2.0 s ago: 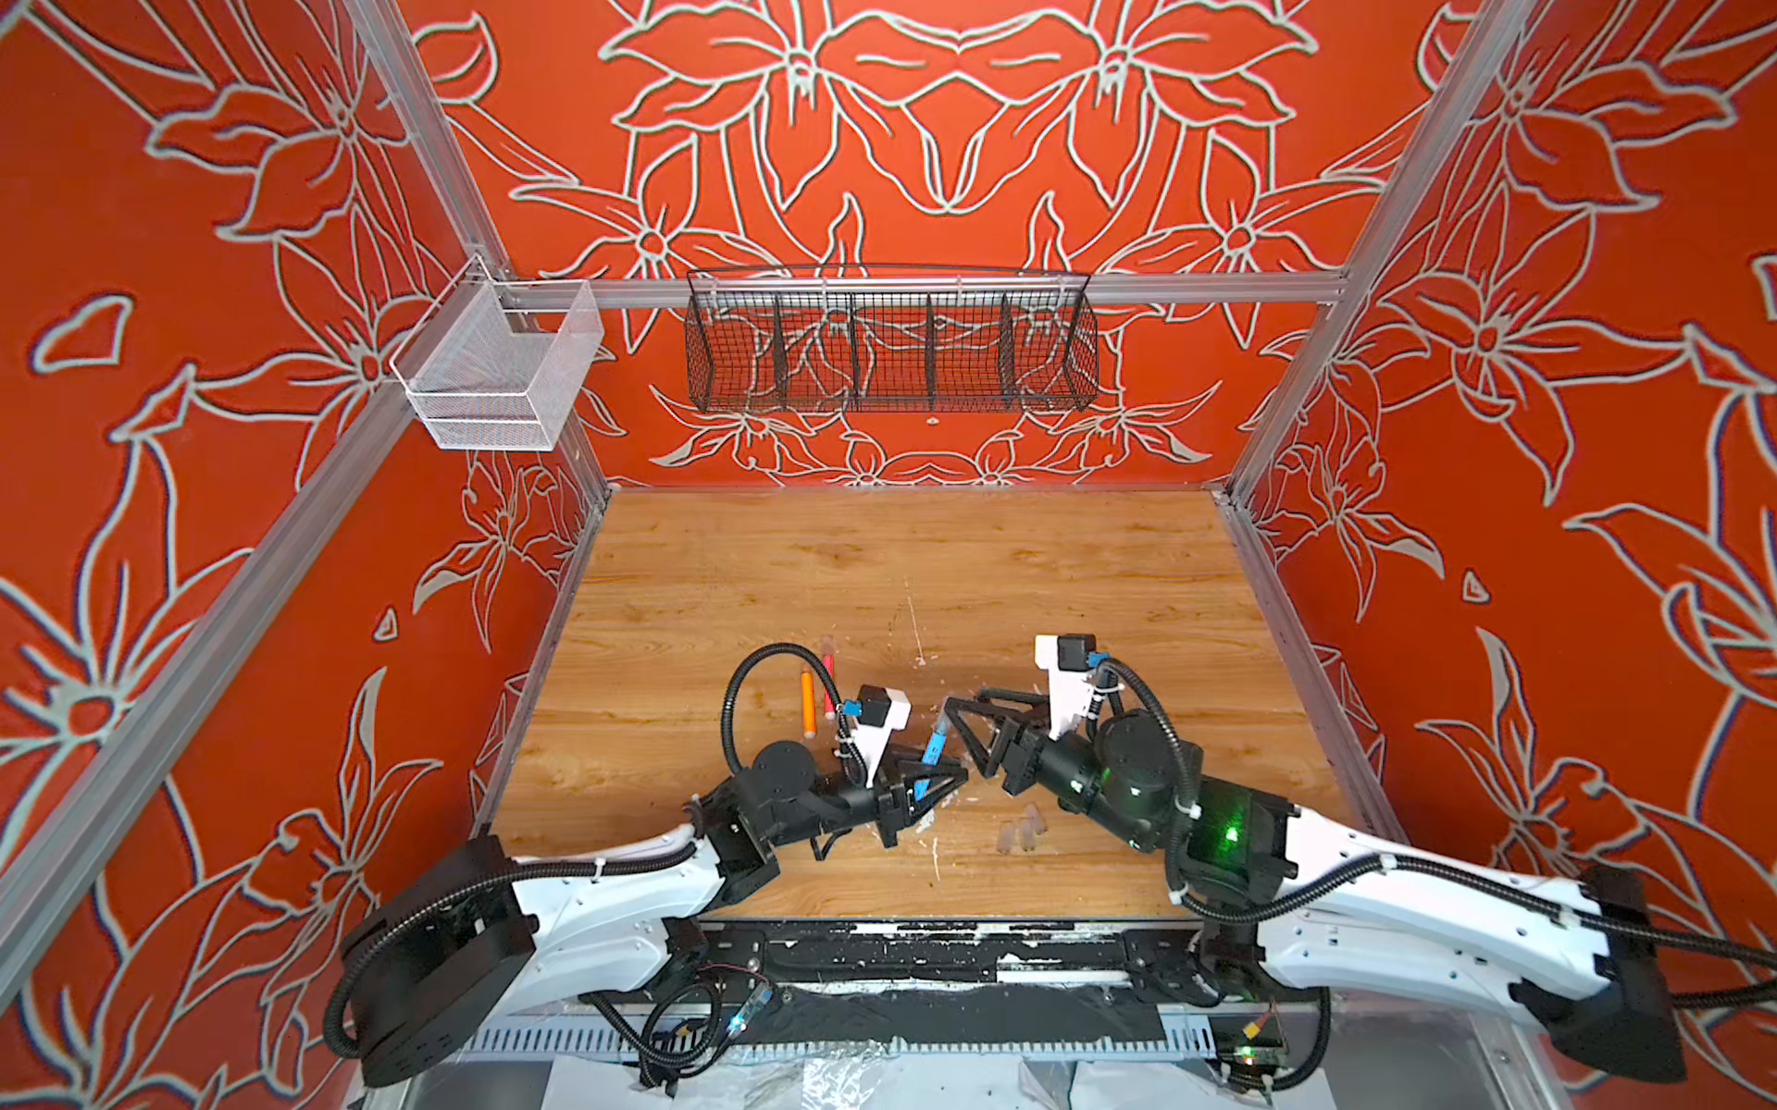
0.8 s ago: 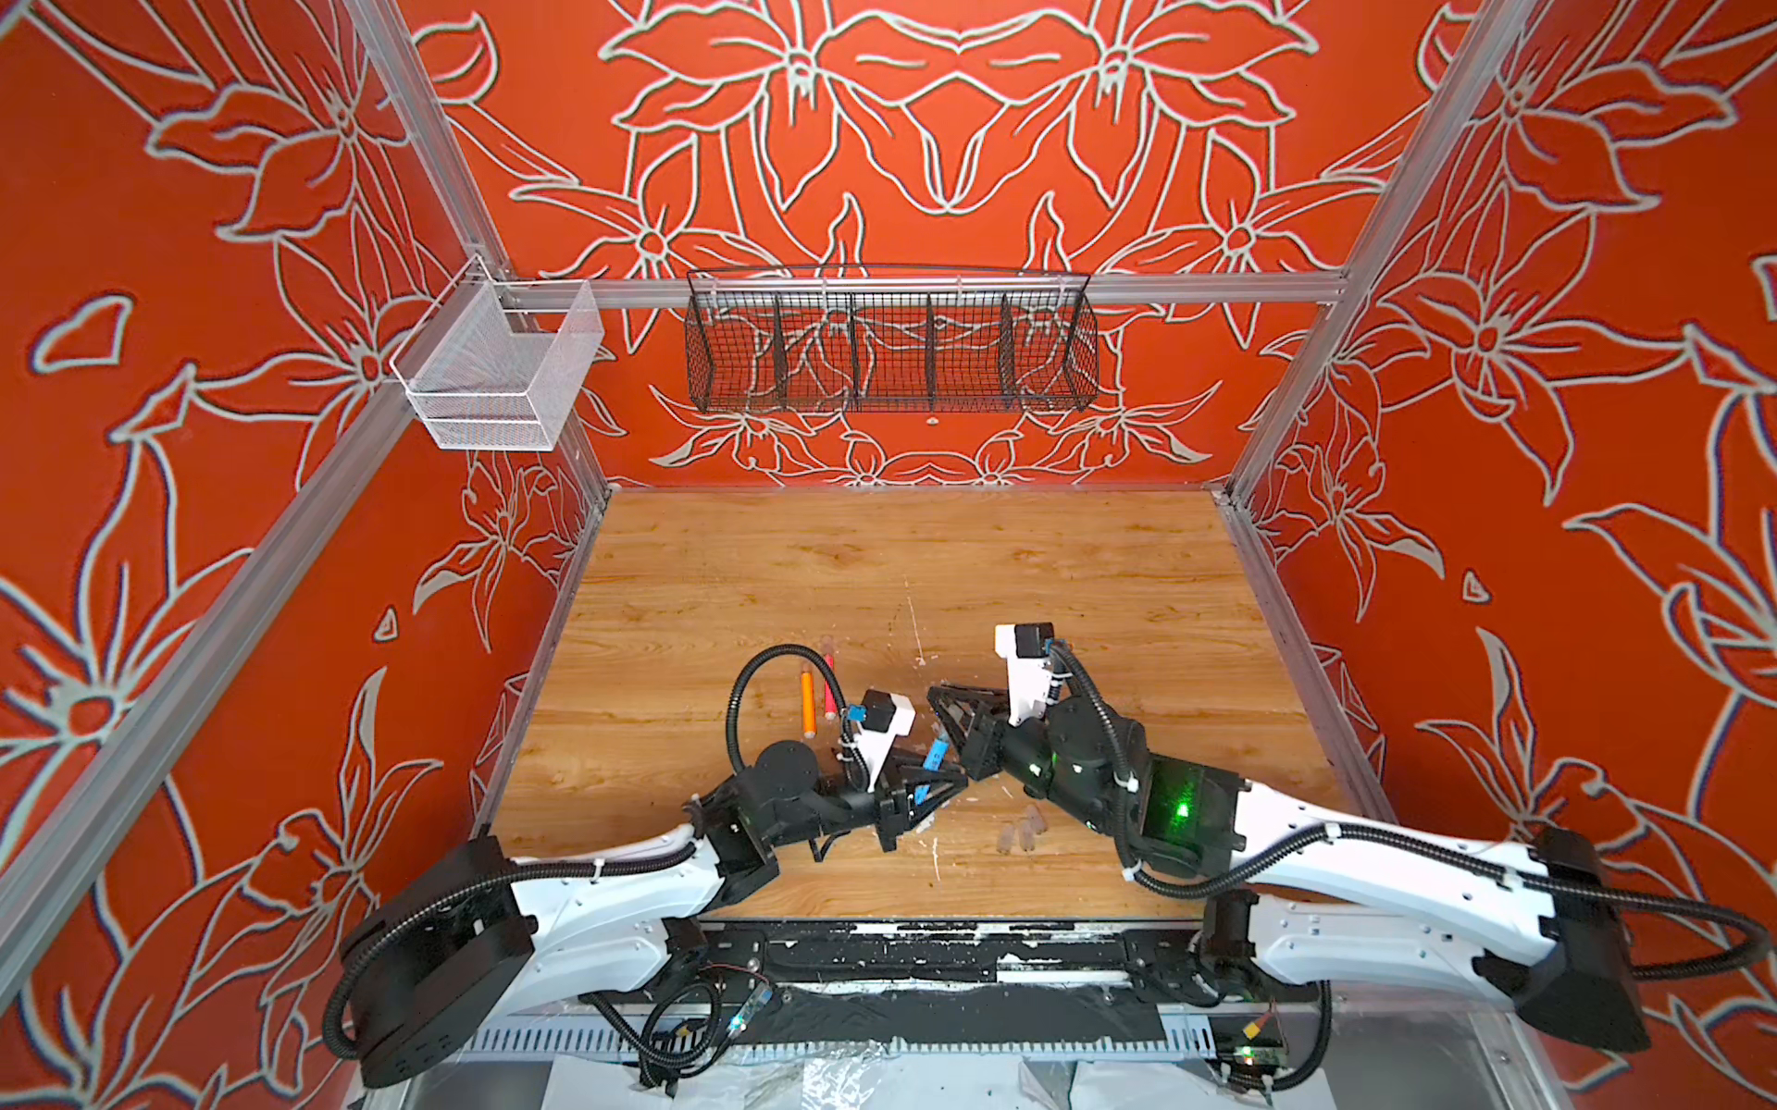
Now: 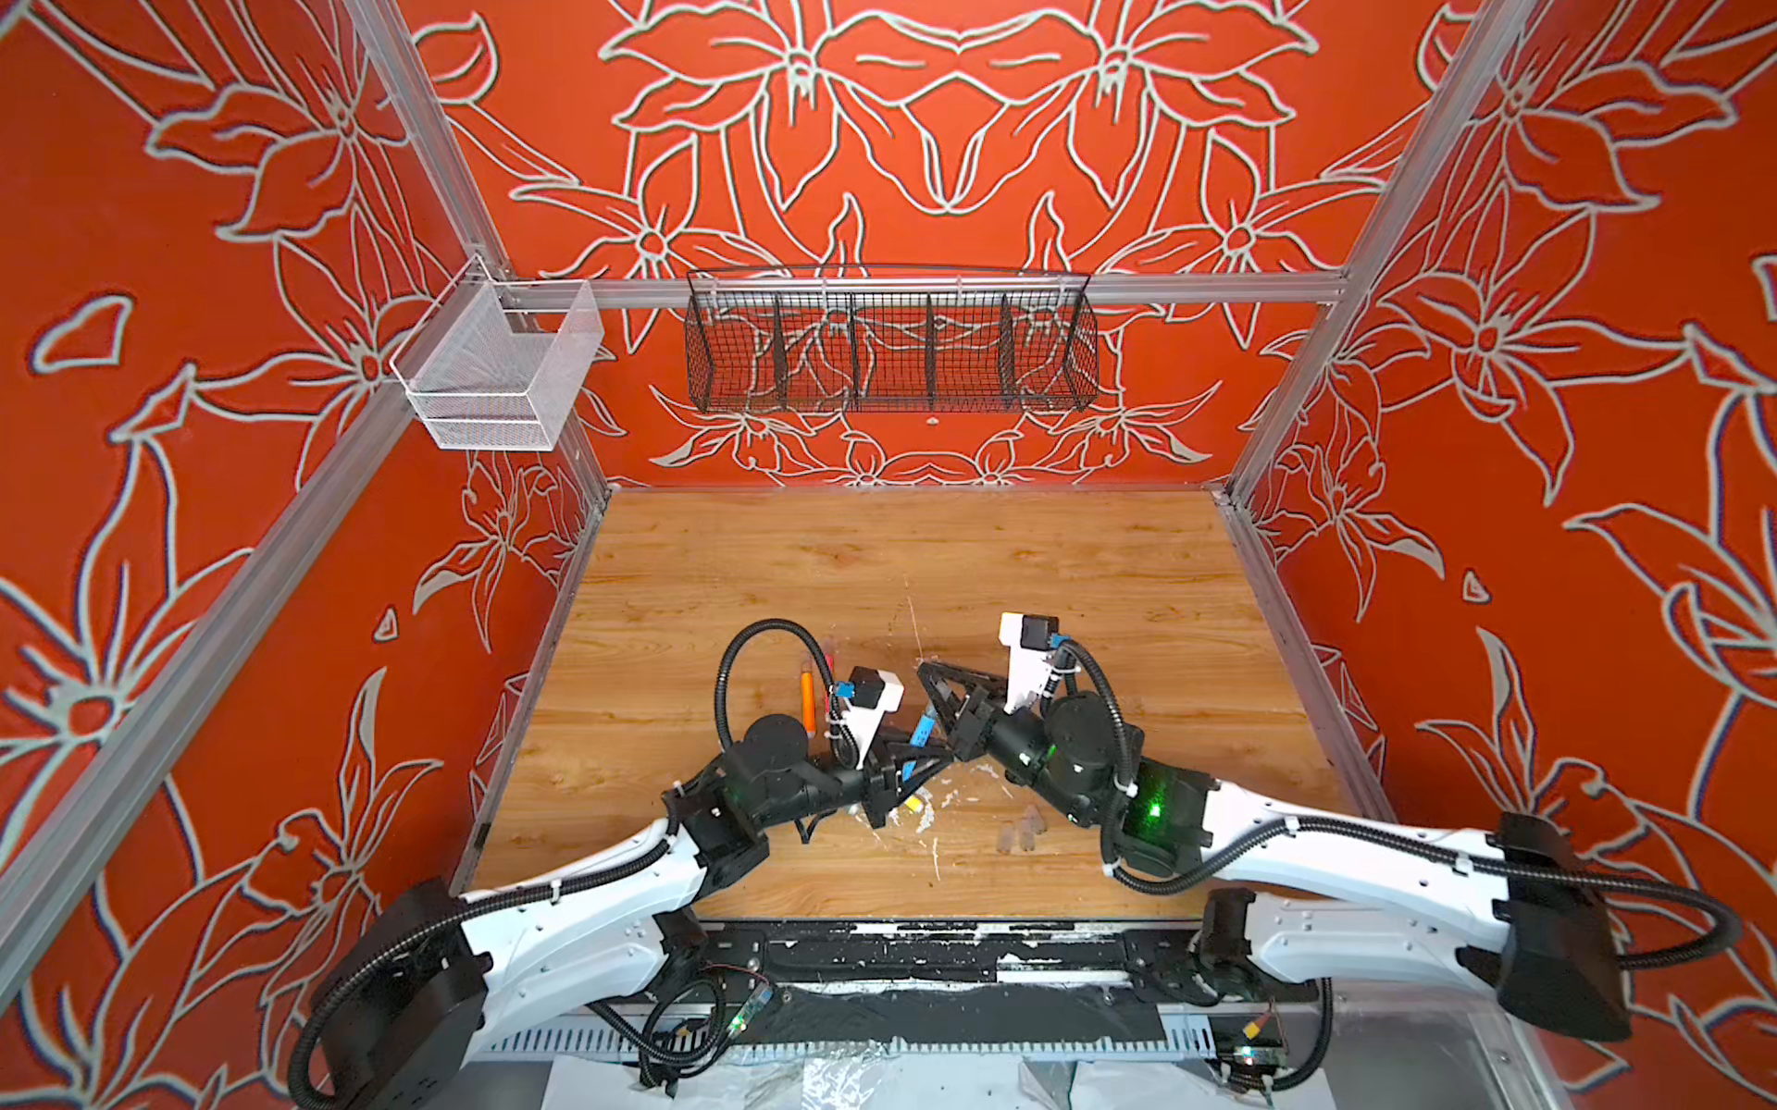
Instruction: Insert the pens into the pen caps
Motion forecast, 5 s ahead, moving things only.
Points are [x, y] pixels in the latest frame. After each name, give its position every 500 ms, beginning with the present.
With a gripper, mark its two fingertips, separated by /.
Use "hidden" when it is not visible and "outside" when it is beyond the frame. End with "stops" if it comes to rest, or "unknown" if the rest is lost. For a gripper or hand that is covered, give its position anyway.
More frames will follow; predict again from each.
blue pen: [916, 744] [919, 713] [869, 647] hidden hidden hidden hidden hidden [861, 697] stops
clear pen cap: [933, 702] [938, 674] [875, 605] hidden hidden hidden hidden hidden [861, 660] stops
left gripper: [938, 746]/[952, 760] [936, 719]/[950, 733] [886, 649]/[902, 658] [876, 670]/[895, 677] [865, 690]/[887, 696] [855, 703]/[877, 708] [850, 703]/[879, 708] [843, 690]/[868, 698] [822, 686]/[845, 697] [872, 721]/[897, 735] [905, 810]/[933, 788]
right gripper: [919, 669]/[933, 663] [927, 644]/[941, 635] [880, 721]/[914, 708] [923, 710]/[960, 698] [966, 699]/[1007, 687] [1055, 672]/[1114, 668] [1070, 679]/[1123, 679] [1062, 690]/[1108, 683] [1054, 695]/[1104, 684] [1094, 683]/[1147, 694] [1113, 691]/[1158, 699]

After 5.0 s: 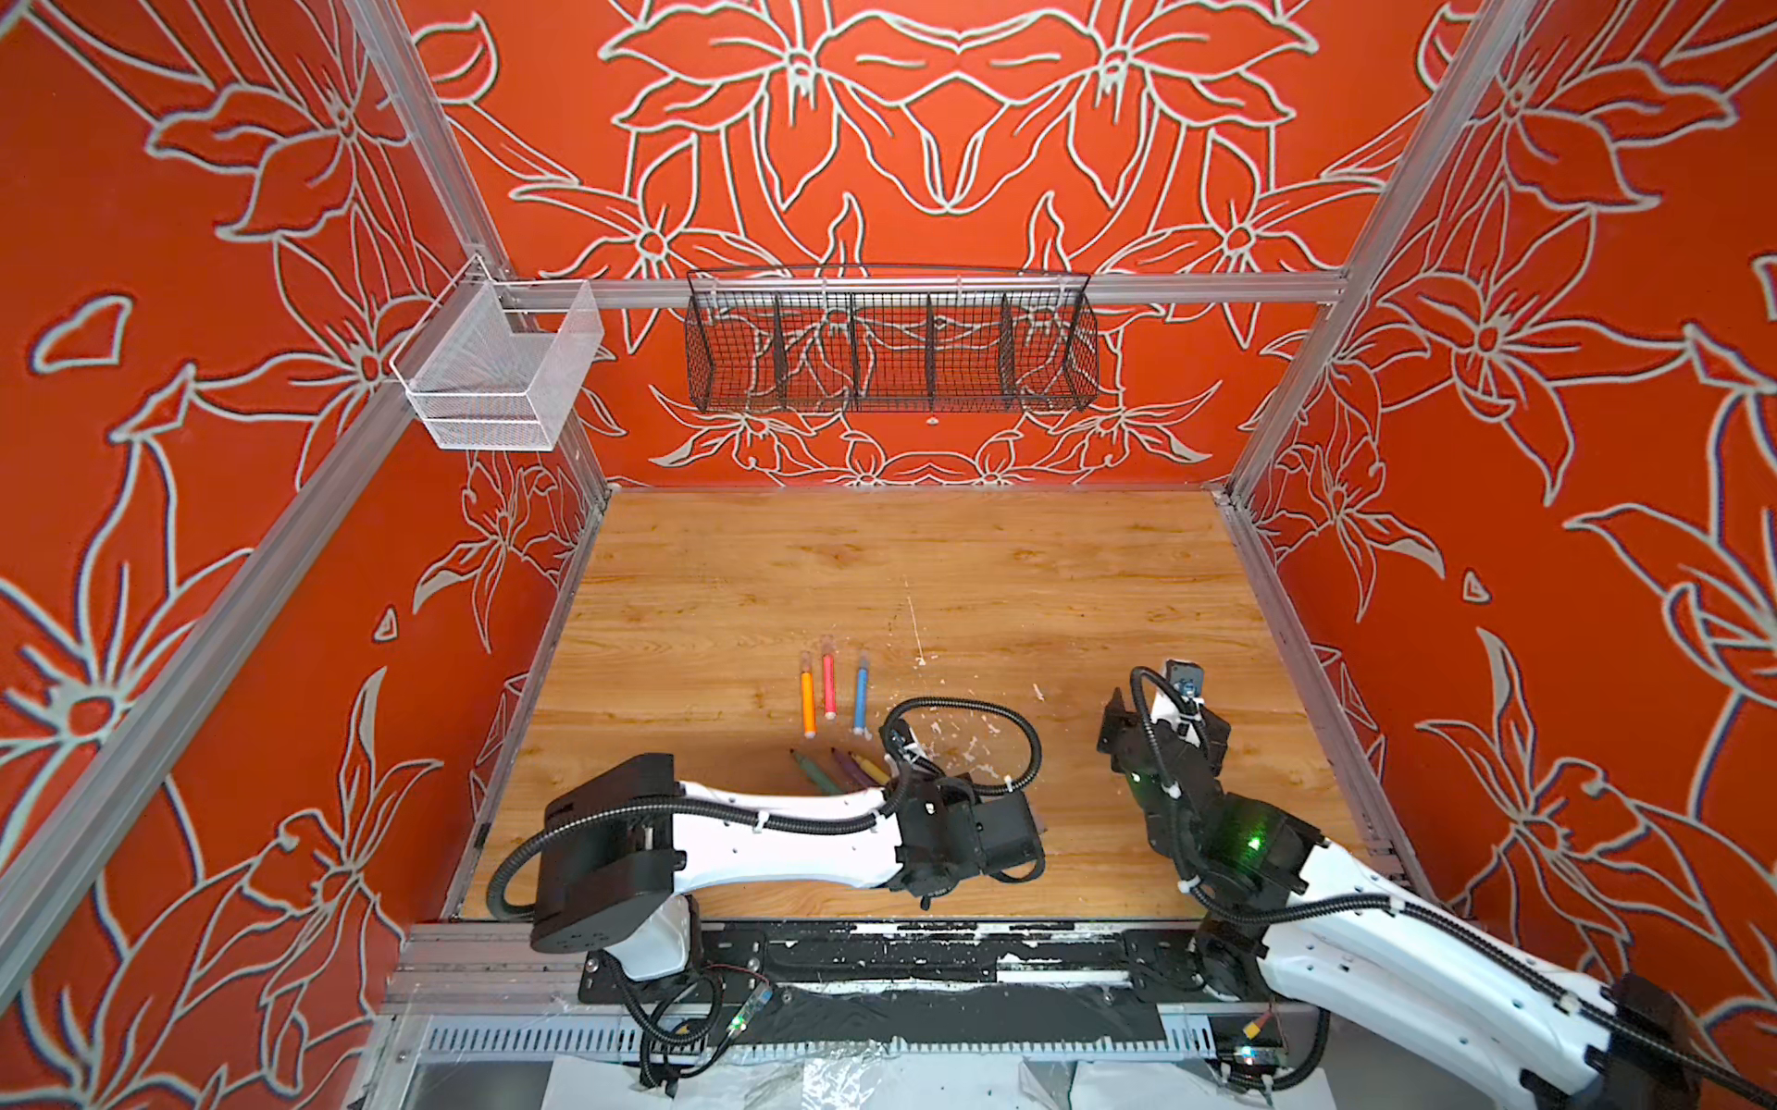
yellow pen: [886, 783] [886, 783] [886, 783] hidden hidden hidden hidden [944, 774] [980, 788] stops
left gripper: [905, 810]/[933, 788] [896, 809]/[924, 787] [888, 806]/[915, 785] [887, 801]/[910, 782] [887, 795]/[904, 781] [892, 792]/[906, 781] [903, 789]/[918, 783] [926, 786]/[942, 792] [963, 799]/[980, 807] stops
right gripper: [1113, 691]/[1158, 699] [1115, 696]/[1159, 701] [1117, 698]/[1161, 701] [1121, 691]/[1164, 697] [1124, 685]/[1166, 694] [1124, 685]/[1166, 694] [1120, 683]/[1162, 692] [1110, 676]/[1152, 686] [1054, 699]/[1076, 699] [999, 731]/[1013, 726] [976, 748]/[992, 743]

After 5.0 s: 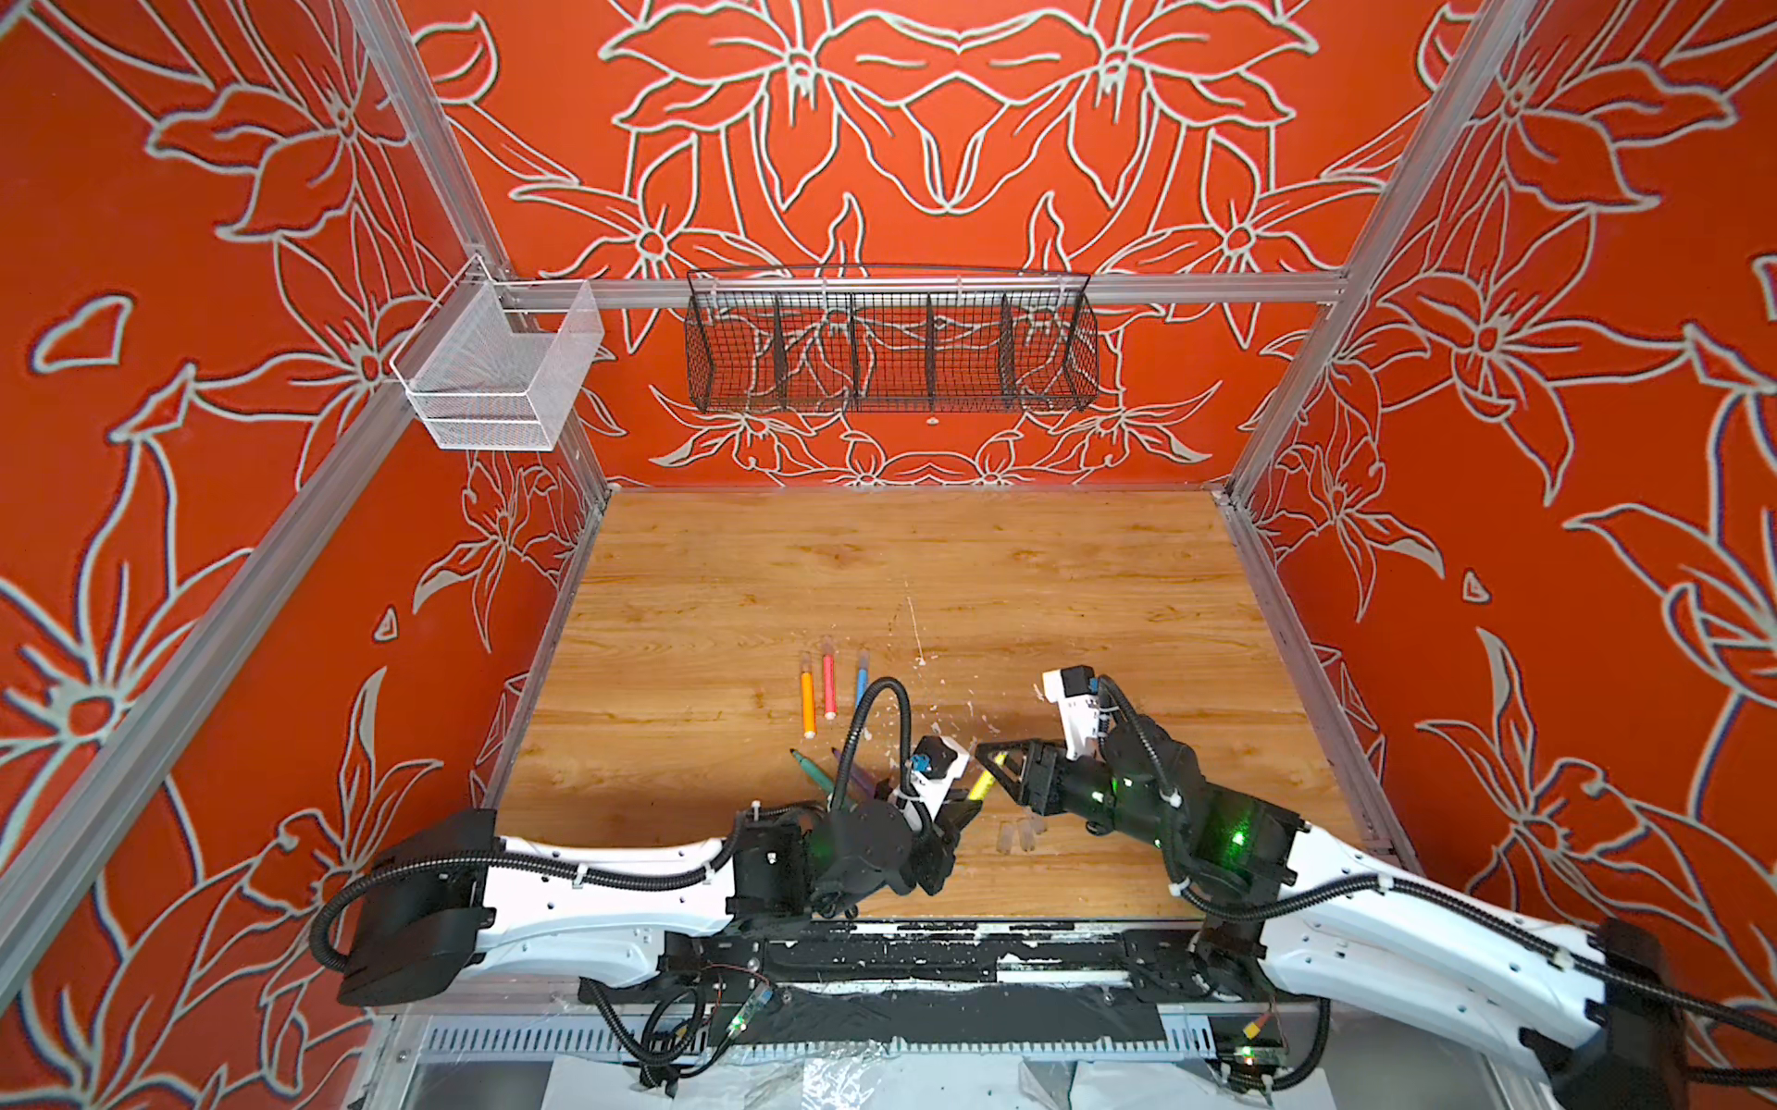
yellow pen: [977, 791] [976, 789] [972, 788] [969, 786] [954, 785] [922, 781] stops
clear pen cap: [1005, 838] [1005, 838] [1005, 838] [1005, 838] [1005, 838] [1005, 838] [1005, 838] [994, 836] [971, 832] stops
left gripper: [966, 799]/[983, 805] [970, 797]/[987, 805] [970, 795]/[987, 802] [969, 792]/[986, 797] [954, 792]/[970, 798] [924, 789]/[941, 795] stops
right gripper: [975, 749]/[991, 744] [973, 751]/[989, 746] [969, 755]/[985, 748] [966, 758]/[983, 749] [988, 756]/[1004, 751] [1025, 779]/[1043, 771] [1034, 806]/[1055, 801] [1033, 821]/[1055, 818] stops

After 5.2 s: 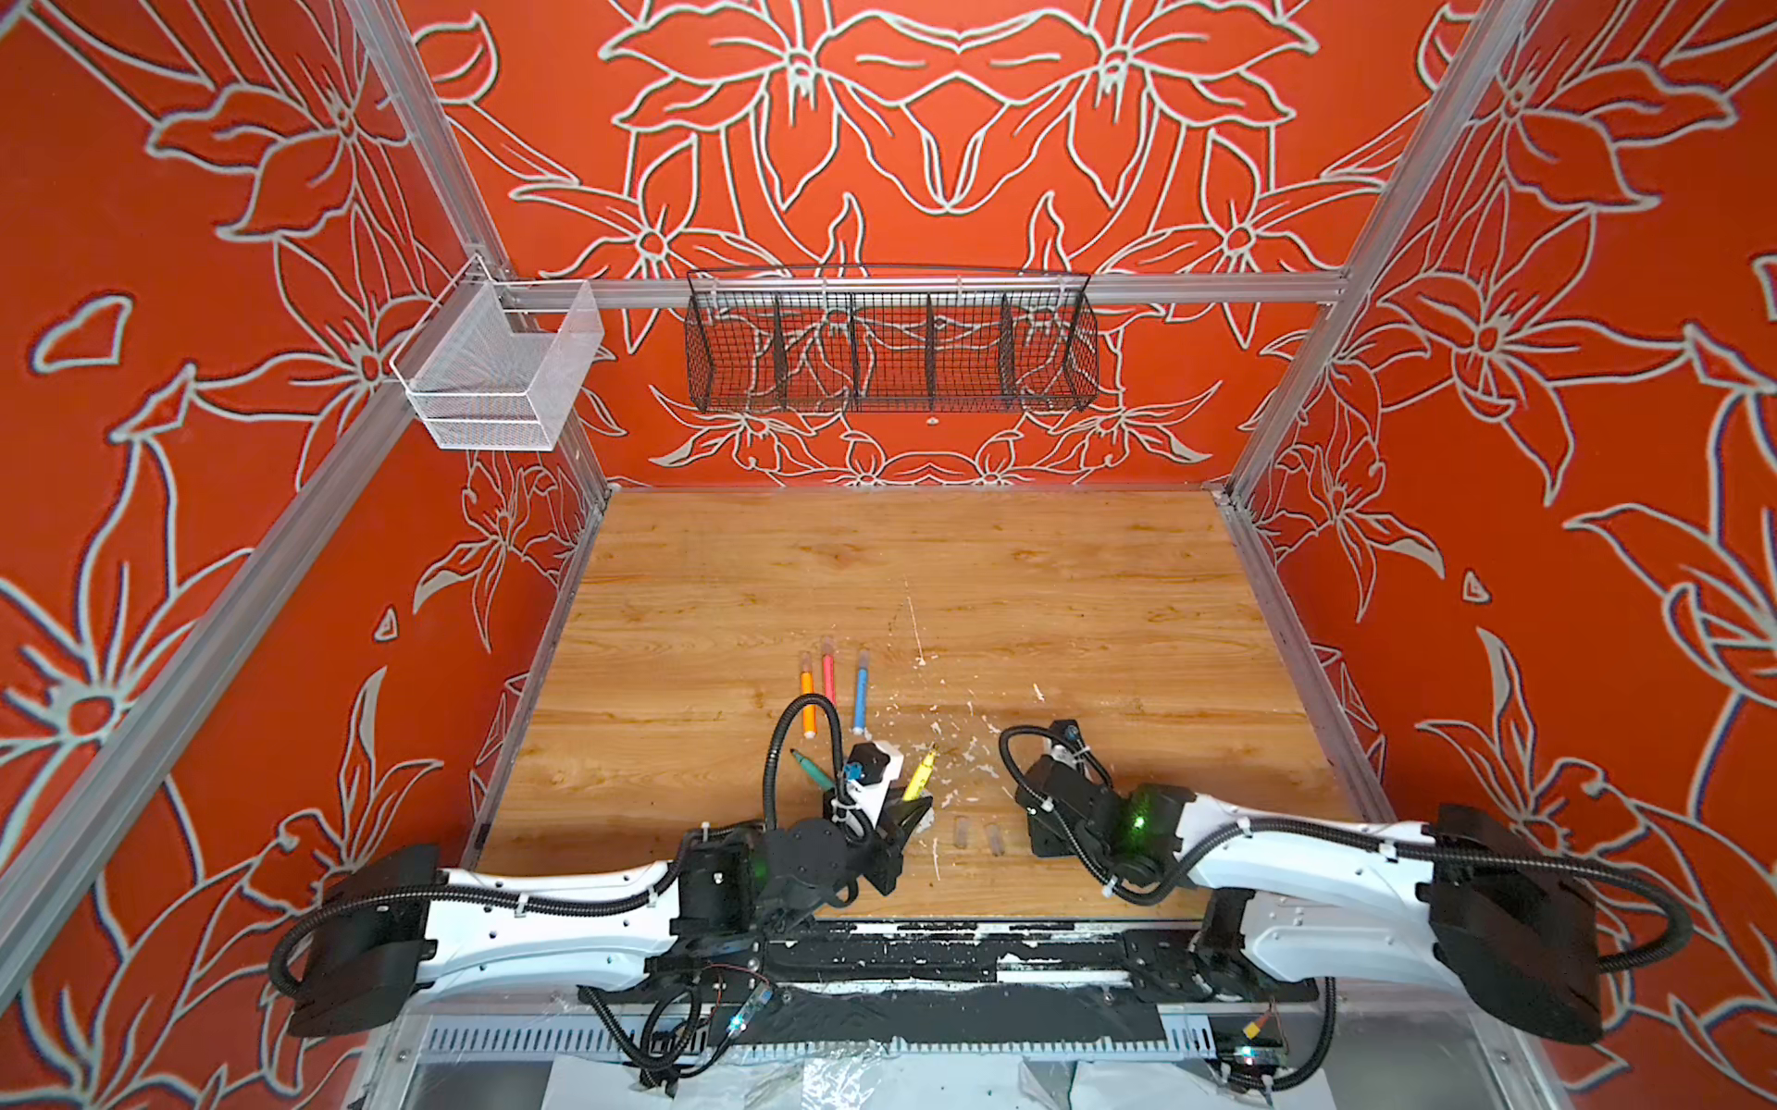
yellow pen: [914, 788] [947, 785] [961, 788] [972, 790] [975, 788] [974, 785] stops
clear pen cap: hidden hidden hidden [1011, 703] [998, 709] [988, 717] [981, 721] [974, 728] stops
left gripper: [916, 796]/[933, 802] [947, 796]/[963, 799] [961, 800]/[977, 804] [972, 801]/[990, 806] [975, 798]/[994, 802] [974, 793]/[991, 799] stops
right gripper: [1030, 824]/[1047, 819] [1027, 774]/[1041, 769] [1017, 736]/[1029, 730] [1005, 706]/[1016, 700] [993, 711]/[1004, 703] [982, 719]/[993, 711] [976, 723]/[987, 715] [966, 731]/[980, 723] [965, 736]/[976, 730] [964, 736]/[980, 728] [974, 725]/[1001, 716]

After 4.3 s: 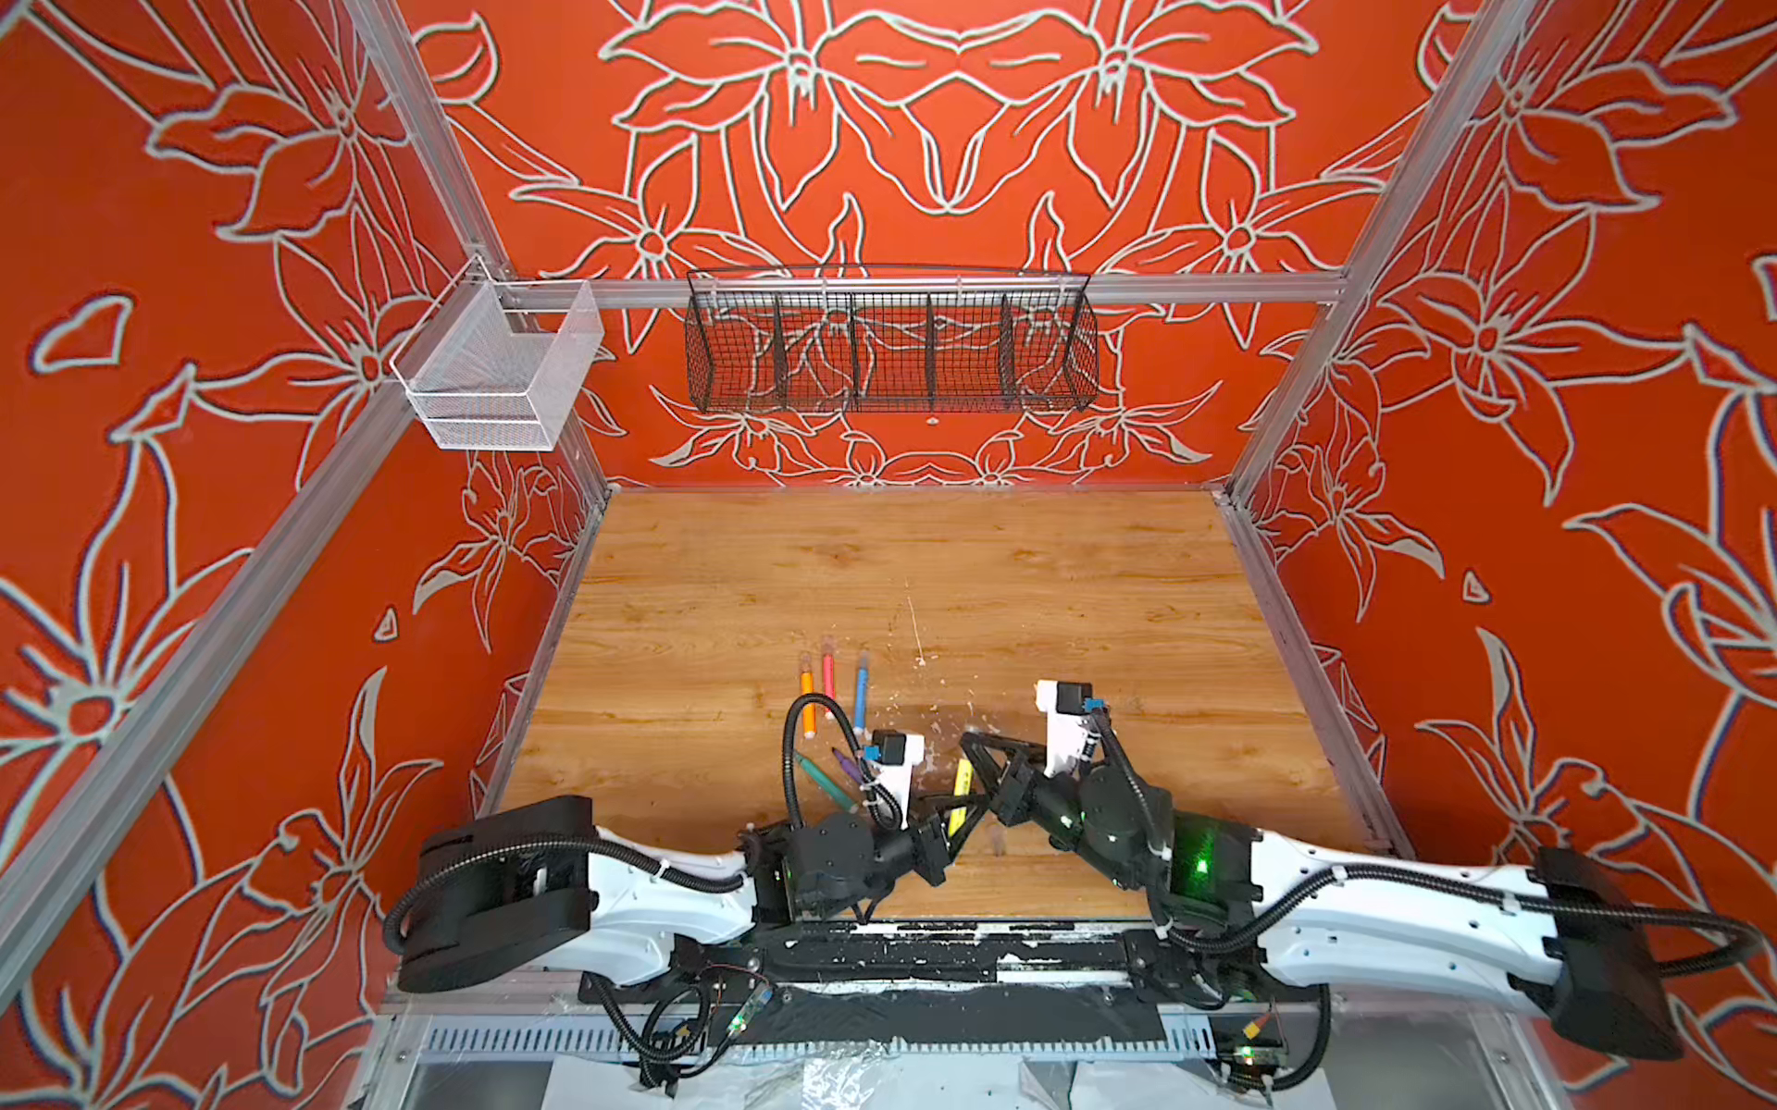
yellow pen: [961, 791] [963, 782] [965, 772] [971, 774] [971, 775] [962, 772] [954, 765] [952, 756] [938, 719] [935, 709] hidden
clear pen cap: [966, 741] [970, 734] [973, 727] [980, 729] [980, 731] [973, 729] [969, 723] [968, 715] [946, 676] [937, 670] hidden
left gripper: [969, 794]/[986, 799] [970, 787]/[987, 792] [971, 780]/[988, 785] [977, 780]/[993, 786] [978, 781]/[995, 786] [972, 777]/[989, 783] [964, 770]/[981, 776] [961, 760]/[977, 767] [947, 723]/[965, 730] [933, 719]/[952, 723] [919, 741]/[938, 744]
right gripper: [961, 741]/[972, 733] [970, 729]/[993, 721] [979, 718]/[1013, 709] [971, 713]/[1010, 707] [960, 712]/[992, 706] [955, 708]/[978, 702] [952, 700]/[968, 694] [951, 691]/[965, 685] [957, 713]/[985, 706] [1028, 691]/[1075, 696] [1109, 667]/[1156, 679]

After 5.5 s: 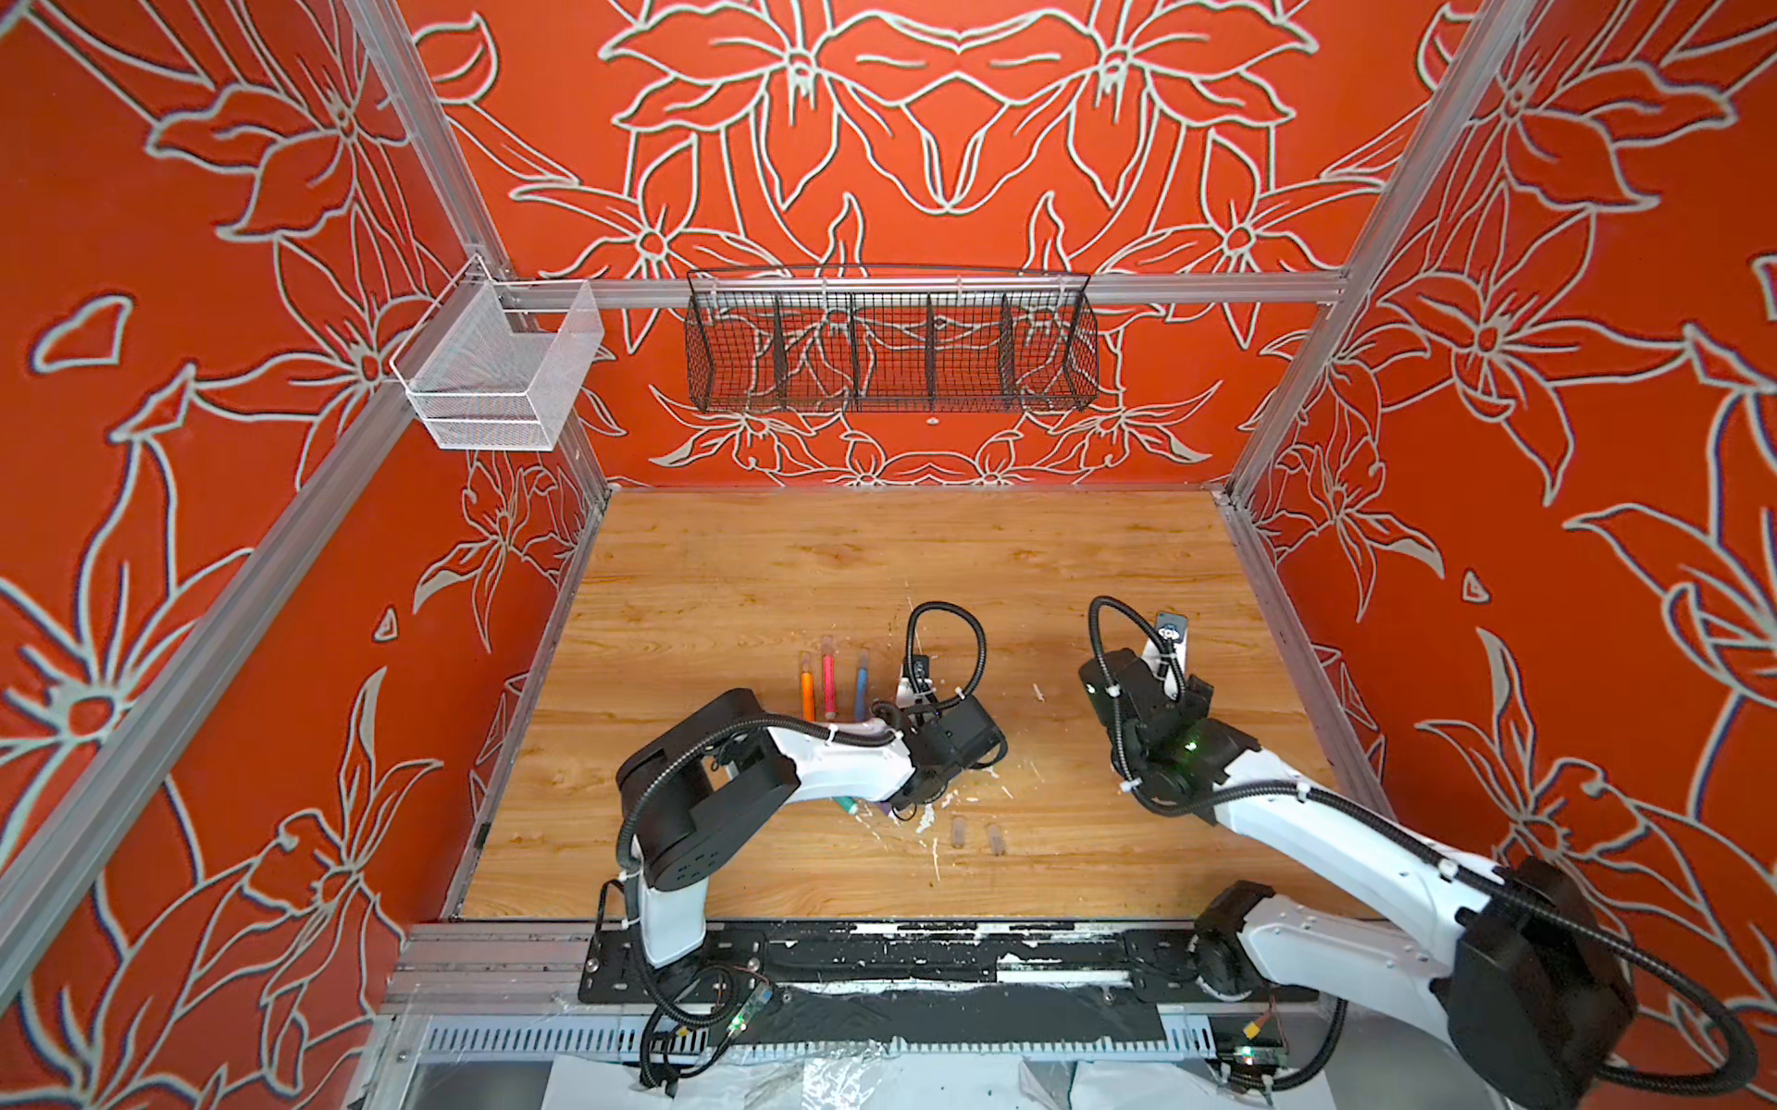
purple pen: [863, 783] [863, 783] [863, 783] [863, 783] [863, 783] [863, 783] [863, 783] hidden hidden [925, 771] [960, 787]
left gripper: [897, 744]/[916, 746] [886, 738]/[908, 741] [886, 738]/[916, 741] [896, 808]/[924, 794] [888, 830]/[916, 810] [871, 819]/[898, 800] [863, 799]/[883, 785] [863, 795]/[879, 783] [868, 798]/[882, 787] [902, 786]/[919, 790] [946, 794]/[963, 802]
right gripper: [1088, 674]/[1133, 680] [1108, 680]/[1152, 685] [1100, 683]/[1144, 688] [1104, 681]/[1148, 686] [1112, 682]/[1155, 688] [1121, 686]/[1163, 691] [1119, 688]/[1161, 694] [1119, 688]/[1161, 694] [1119, 688]/[1161, 694] [1050, 690]/[1085, 689] [993, 718]/[1013, 715]

